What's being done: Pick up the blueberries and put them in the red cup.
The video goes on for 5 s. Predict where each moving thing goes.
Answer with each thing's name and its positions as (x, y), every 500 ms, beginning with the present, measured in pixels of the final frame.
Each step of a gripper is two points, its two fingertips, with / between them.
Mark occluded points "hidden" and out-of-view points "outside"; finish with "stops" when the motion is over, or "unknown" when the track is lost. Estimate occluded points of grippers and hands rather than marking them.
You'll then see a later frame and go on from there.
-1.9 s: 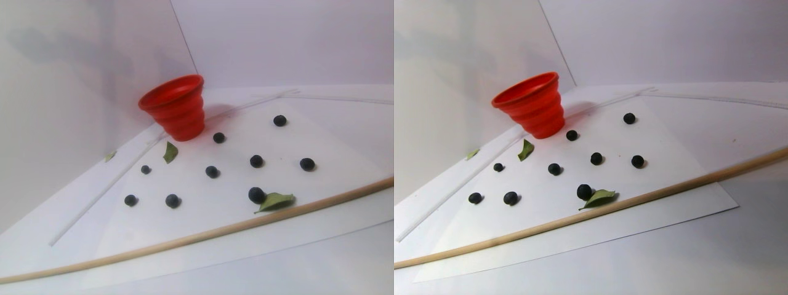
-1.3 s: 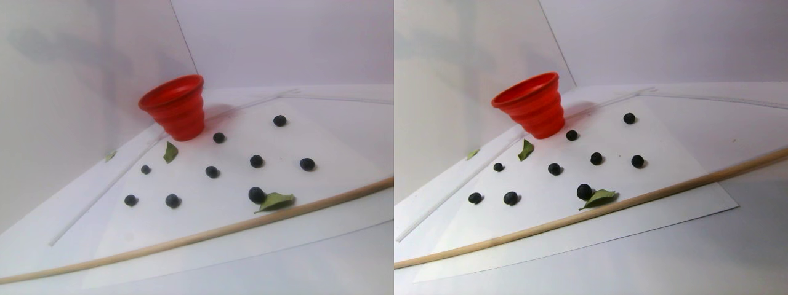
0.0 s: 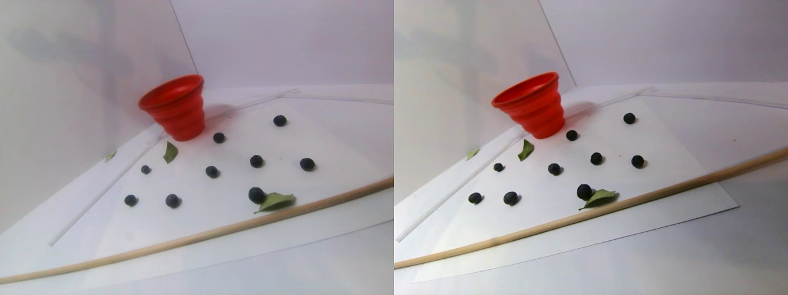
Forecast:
black gripper with pink fingertips: outside outside outside outside outside outside outside (245, 10)/(273, 2) (254, 31)/(282, 23) (265, 48)/(293, 41) (268, 67)/(297, 60)

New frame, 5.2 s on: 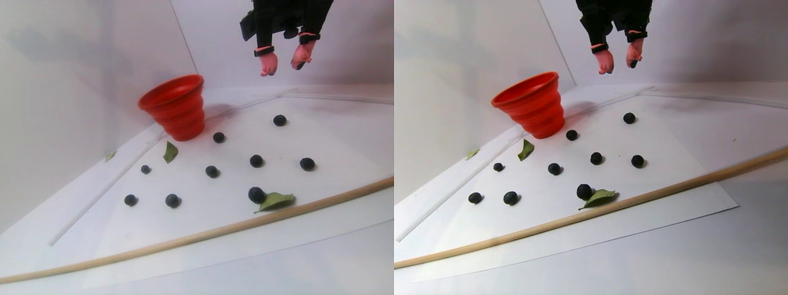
black gripper with pink fingertips: (268, 75)/(298, 68) (270, 89)/(298, 82) (270, 99)/(298, 93) (268, 106)/(295, 101) (264, 112)/(292, 107) (265, 117)/(292, 112) (266, 117)/(292, 113) (267, 121)/(293, 117) stops

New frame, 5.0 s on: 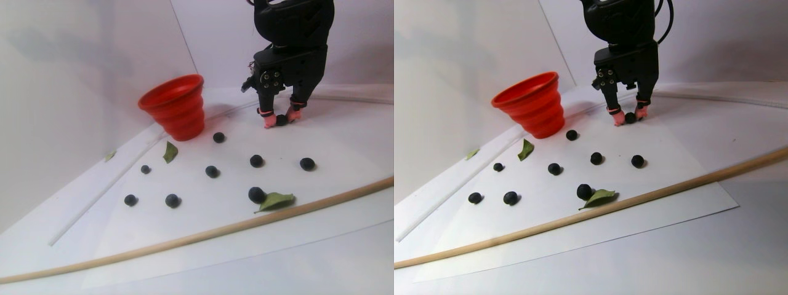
blueberry: (281, 120) (273, 108) (265, 96) (253, 82) (236, 69) (215, 60) (194, 57) (181, 58) (177, 55) hidden hidden
black gripper with pink fingertips: (271, 125)/(292, 120) (263, 113)/(283, 107) (255, 100)/(275, 95) (243, 87)/(262, 81) (226, 74)/(246, 69) (204, 65)/(225, 60) (183, 62)/(204, 57) (170, 62)/(191, 59) (163, 61)/(185, 58) (161, 64)/(183, 61) (170, 61)/(193, 58)

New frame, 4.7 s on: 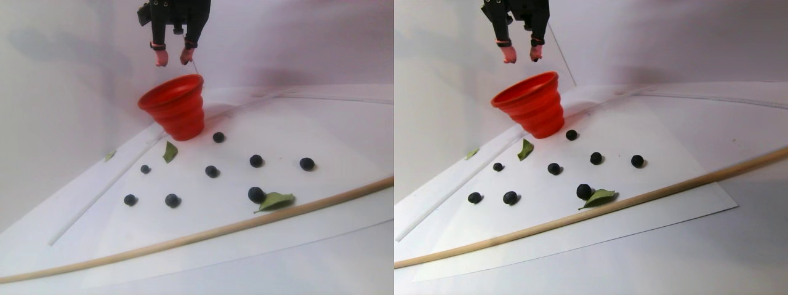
black gripper with pink fingertips: (162, 65)/(185, 63) (175, 58)/(198, 54) (185, 56)/(209, 52) (201, 56)/(226, 53) (214, 67)/(241, 64) (219, 81)/(244, 76) (219, 92)/(244, 86) (214, 96)/(239, 89) (217, 107)/(242, 101) (227, 123)/(253, 116) (233, 141)/(259, 132)

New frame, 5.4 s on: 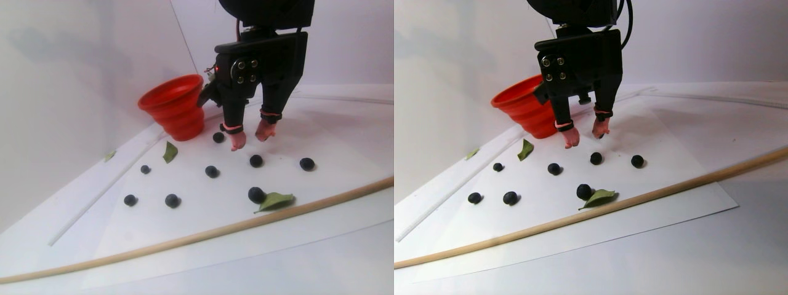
blueberry: (256, 161) (256, 161) (256, 161) (256, 161) (256, 161) (256, 162) (256, 162) (253, 152) (249, 136) (243, 119) (229, 102)
black gripper with pink fingertips: (236, 149)/(262, 140) (238, 152)/(264, 144) (239, 154)/(265, 145) (241, 159)/(266, 150) (242, 164)/(266, 155) (244, 166)/(267, 157) (246, 168)/(267, 159) (243, 158)/(264, 150) (239, 141)/(259, 134) (233, 124)/(252, 117) (220, 106)/(239, 100)

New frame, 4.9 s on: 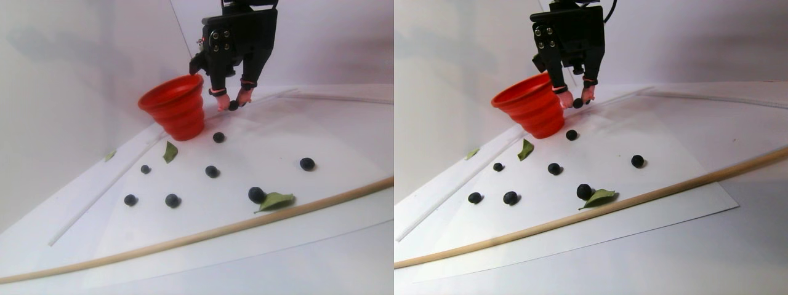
blueberry: (233, 106) (217, 88) (204, 75) (182, 65) hidden hidden hidden hidden hidden hidden hidden
black gripper with pink fingertips: (223, 109)/(243, 103) (207, 92)/(227, 86) (196, 79)/(214, 74) (174, 69)/(192, 64) (164, 61)/(186, 59) (166, 64)/(188, 61) (173, 64)/(196, 60) (178, 76)/(201, 73) (185, 89)/(210, 84) (196, 98)/(219, 91) (198, 109)/(223, 101)

